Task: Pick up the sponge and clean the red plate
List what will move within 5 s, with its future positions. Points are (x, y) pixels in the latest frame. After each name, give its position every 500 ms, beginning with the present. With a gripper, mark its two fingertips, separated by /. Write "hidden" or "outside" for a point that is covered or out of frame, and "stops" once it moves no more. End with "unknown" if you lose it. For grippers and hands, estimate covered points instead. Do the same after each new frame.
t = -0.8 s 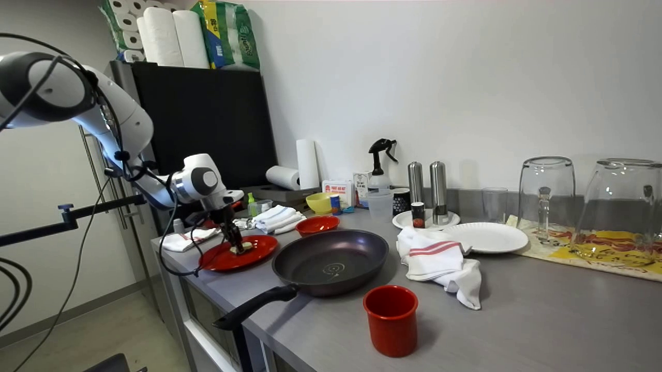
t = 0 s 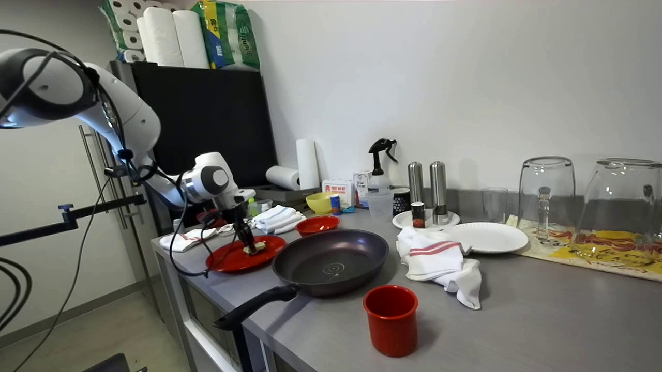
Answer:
yellow-green sponge: (254, 248) (262, 248) (259, 248) (254, 247) (249, 247) (246, 241) (245, 237) (243, 246) (242, 270) (247, 279) (249, 282)
gripper: (255, 252)/(251, 250) (263, 253)/(259, 250) (267, 253)/(264, 250) (262, 253)/(259, 250) (248, 251)/(244, 248) (247, 247)/(243, 244) (243, 235)/(240, 233) (241, 250)/(240, 247) (238, 276)/(242, 271) (241, 289)/(249, 279) (246, 288)/(253, 278)

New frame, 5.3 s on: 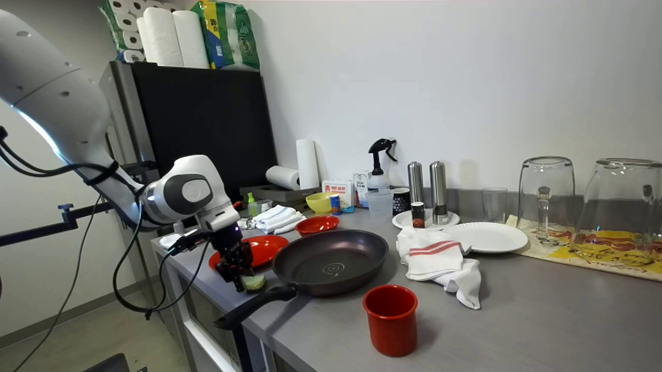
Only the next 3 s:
gripper: (245, 290)/(253, 280) (245, 292)/(253, 282) (239, 291)/(252, 273) (236, 258)/(242, 245) (232, 239)/(225, 233) (222, 253)/(207, 249) (223, 256)/(209, 252)

